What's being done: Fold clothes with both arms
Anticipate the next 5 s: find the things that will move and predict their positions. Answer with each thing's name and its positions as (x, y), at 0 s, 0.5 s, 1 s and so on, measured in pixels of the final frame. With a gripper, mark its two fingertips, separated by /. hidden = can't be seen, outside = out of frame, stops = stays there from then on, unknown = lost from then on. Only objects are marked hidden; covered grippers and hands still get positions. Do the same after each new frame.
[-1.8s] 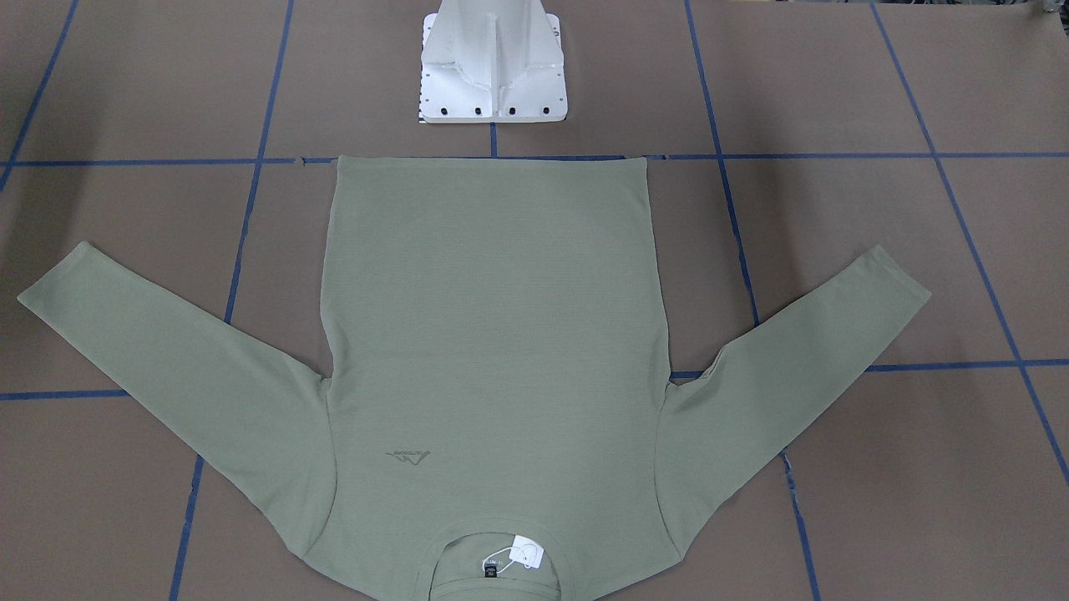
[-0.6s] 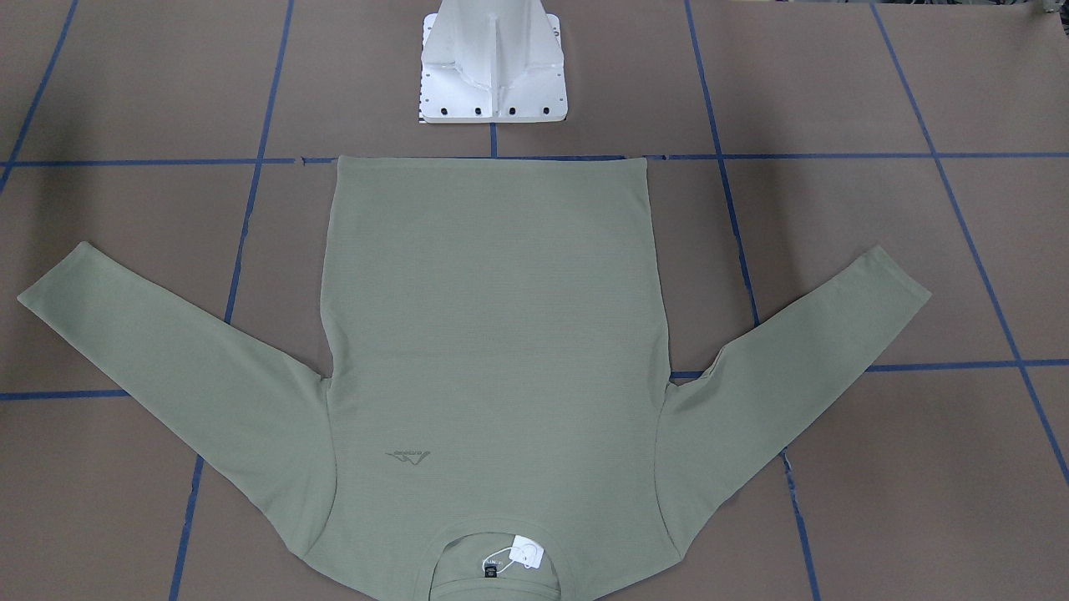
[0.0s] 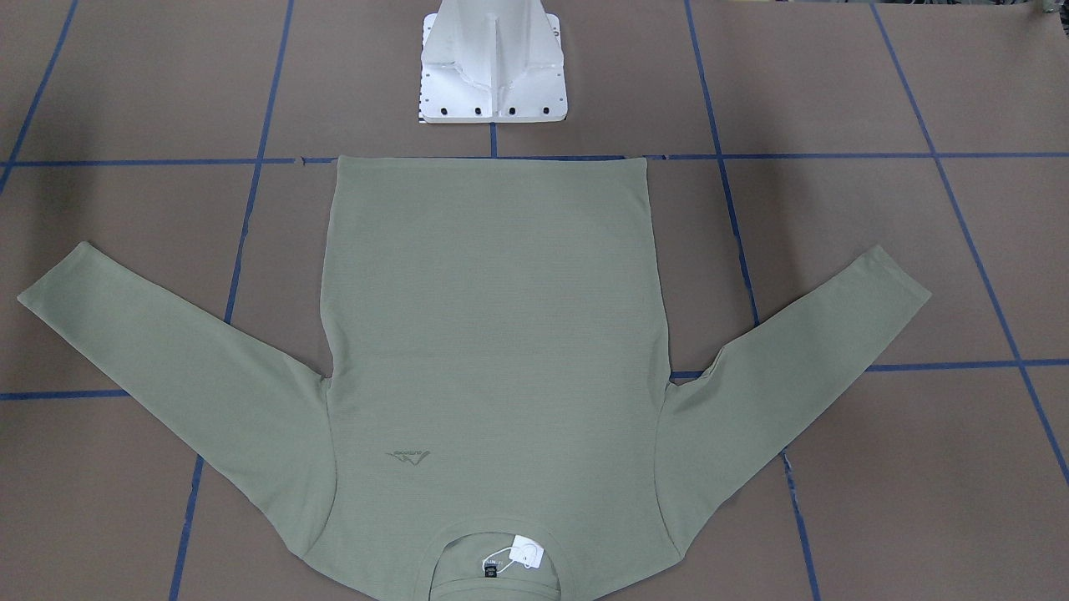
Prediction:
robot's right gripper: outside outside outside (27, 297)/outside (45, 293)/(3, 297) (51, 294)/(11, 298) (47, 298)/(9, 301) (47, 300)/(18, 302) (43, 301)/(41, 302) (59, 293)/(58, 293) (108, 292)/(107, 292)

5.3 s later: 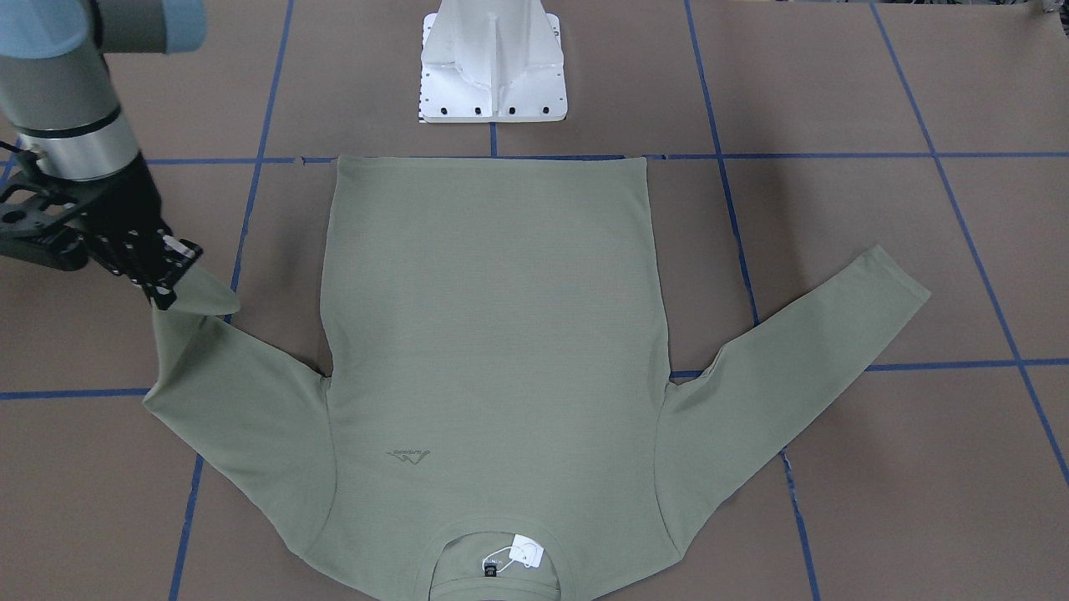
green long-sleeved shirt: (503, 389) (516, 388) (529, 387) (540, 386) stops
robot's left gripper: outside outside outside outside outside outside outside (1050, 282)/(982, 250) (971, 272)/(911, 245) (923, 265)/(869, 240) (905, 265)/(854, 240)
robot's right gripper: (191, 311)/(190, 311) (386, 372)/(384, 371) (554, 403)/(553, 402) (620, 382)/(618, 382) (648, 388)/(640, 386) (679, 393)/(618, 379) (605, 431)/(518, 412) (313, 466)/(212, 472) (32, 415)/outside outside outside

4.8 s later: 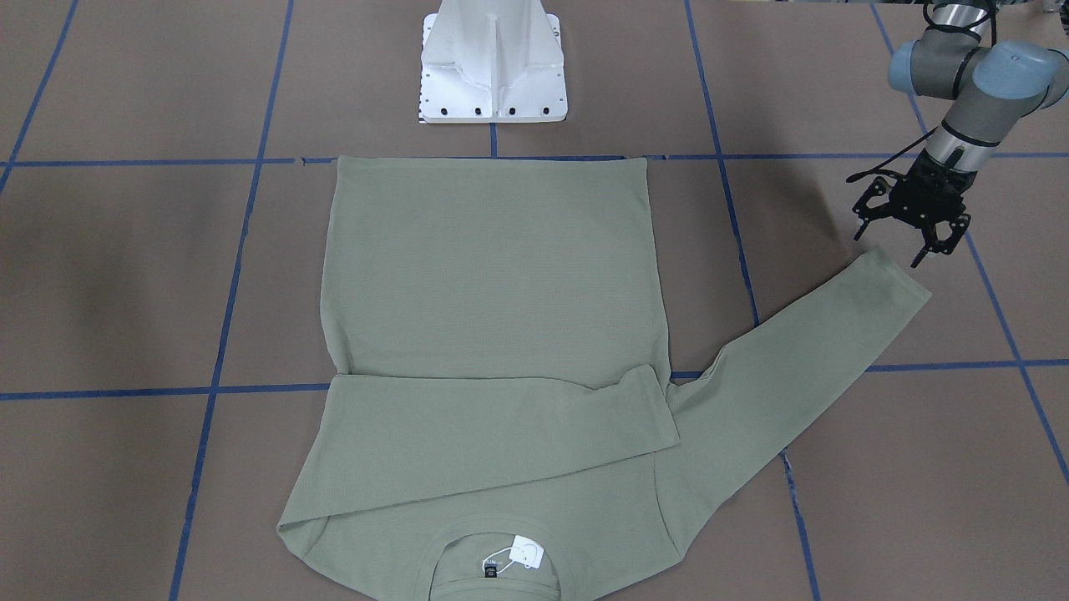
green long-sleeved shirt: (540, 386) (540, 386) (539, 386) (536, 388) (522, 388) (501, 386) stops
robot's left gripper: (910, 265)/(858, 240) (895, 265)/(857, 245) (873, 256)/(871, 256) (870, 285)/(868, 284) (818, 367)/(816, 366) (642, 413)/(640, 412) (445, 396)/(443, 395) (375, 354)/(373, 354) (380, 343)/(347, 325) (452, 365)/(390, 333) (611, 365)/(546, 333)
robot's right gripper: outside outside outside outside outside outside outside outside outside outside (205, 351)/(122, 379)

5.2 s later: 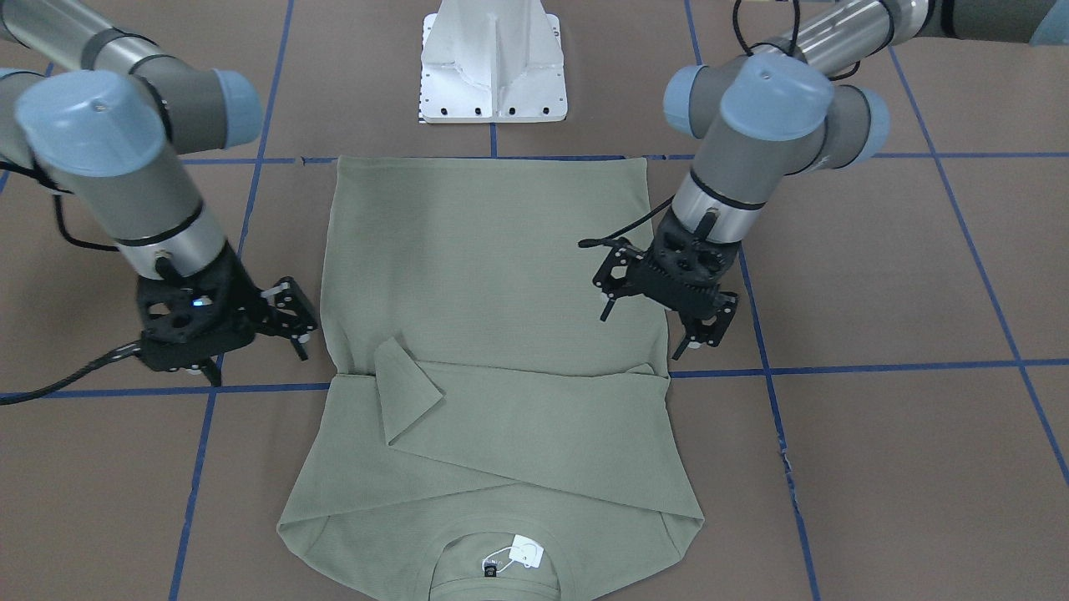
robot's left gripper: (667, 356)/(603, 321) (722, 342)/(658, 304) (731, 341)/(669, 303) (733, 341)/(671, 303) (733, 341)/(671, 303) (733, 340)/(671, 302) (732, 339)/(670, 301) (730, 337)/(668, 299) (729, 336)/(667, 298) (728, 336)/(665, 298) (723, 305)/(660, 273)
robot's right gripper: (290, 356)/(211, 381) (420, 385)/(354, 400) (460, 399)/(409, 406) (455, 397)/(420, 401) (454, 394)/(422, 398) (432, 397)/(432, 397) (418, 400)/(417, 400) (348, 403)/(348, 403) (330, 409)/(330, 409) (342, 420)/(329, 424) (367, 372)/(306, 385)

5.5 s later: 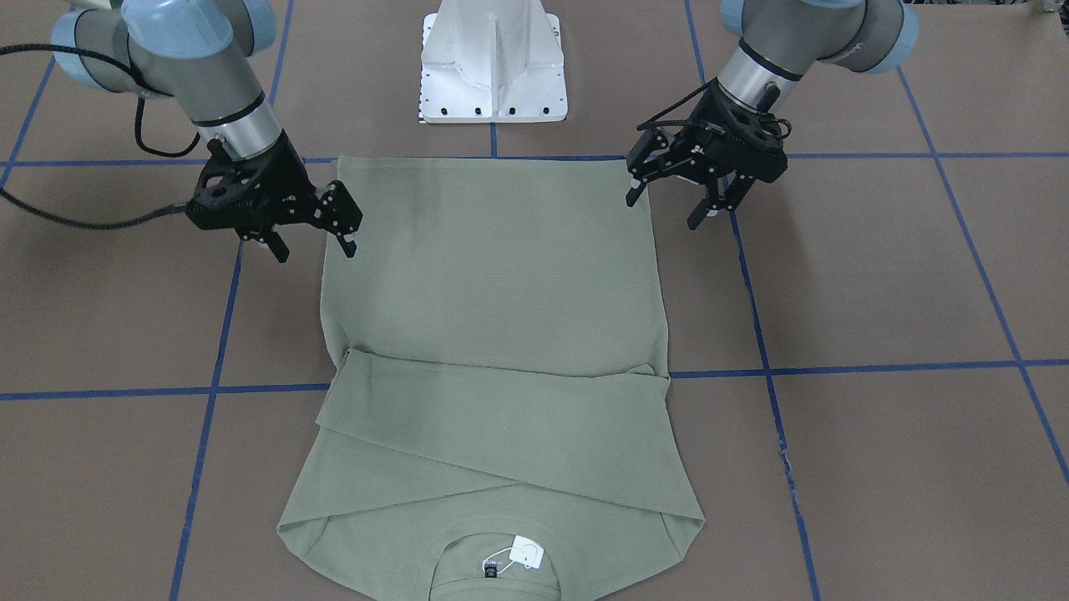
robot's left gripper: (686, 227)/(630, 205) (652, 185)/(613, 176) (658, 167)/(625, 161) (651, 167)/(619, 162) (643, 171)/(615, 166) (634, 172)/(620, 170) (617, 158)/(615, 157) (604, 143)/(601, 142) stops
robot's right gripper: (351, 258)/(289, 263) (357, 178)/(309, 179) (351, 162)/(306, 165) (351, 162)/(305, 165) (351, 163)/(305, 166) (350, 164)/(305, 167) (351, 170)/(316, 169) (356, 168)/(327, 160) (355, 163)/(327, 154) stops

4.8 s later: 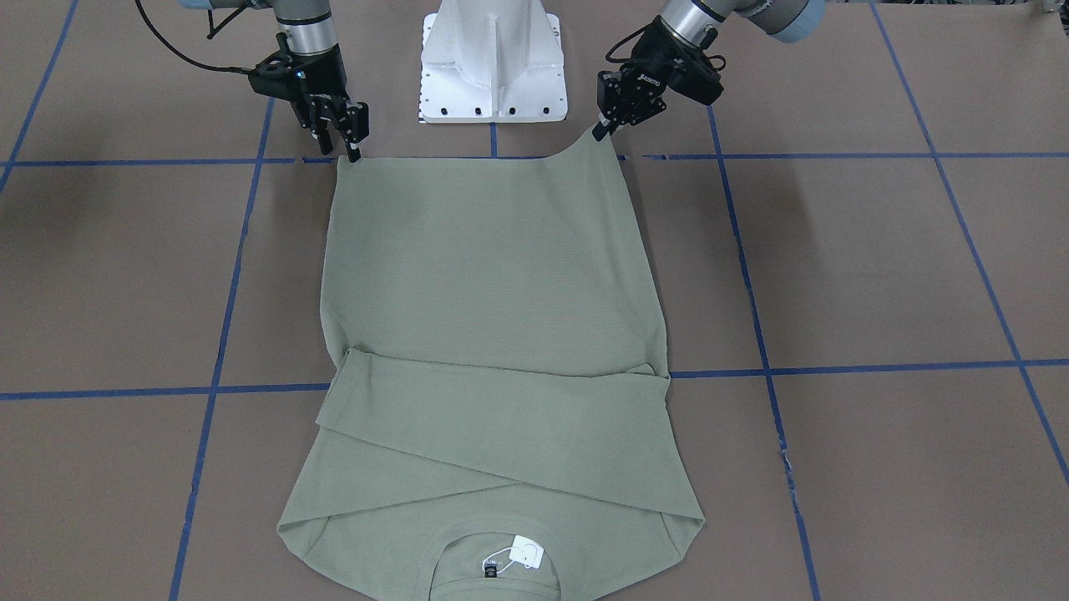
green long-sleeved shirt: (489, 384) (489, 359) (488, 333) (488, 308) (496, 309) (505, 313) (512, 329) stops
robot's left gripper: (598, 141)/(596, 140) (598, 141)/(596, 140) (596, 134)/(594, 134) (608, 48)/(606, 47) (619, 1)/outside (628, 132)/(625, 131) (667, 238)/(664, 237) (675, 339)/(672, 339) (688, 372)/(685, 372) (688, 373)/(685, 373) (711, 359)/(662, 352)
robot's right gripper: (355, 160)/(328, 152) (353, 159)/(338, 155) (347, 161)/(347, 160) (318, 75)/(318, 75) (313, 18)/(313, 18) (346, 124)/(346, 124) (349, 221)/(349, 221) (353, 356)/(352, 356) (335, 407)/(335, 407) (334, 407)/(330, 406) (363, 397)/(315, 387)

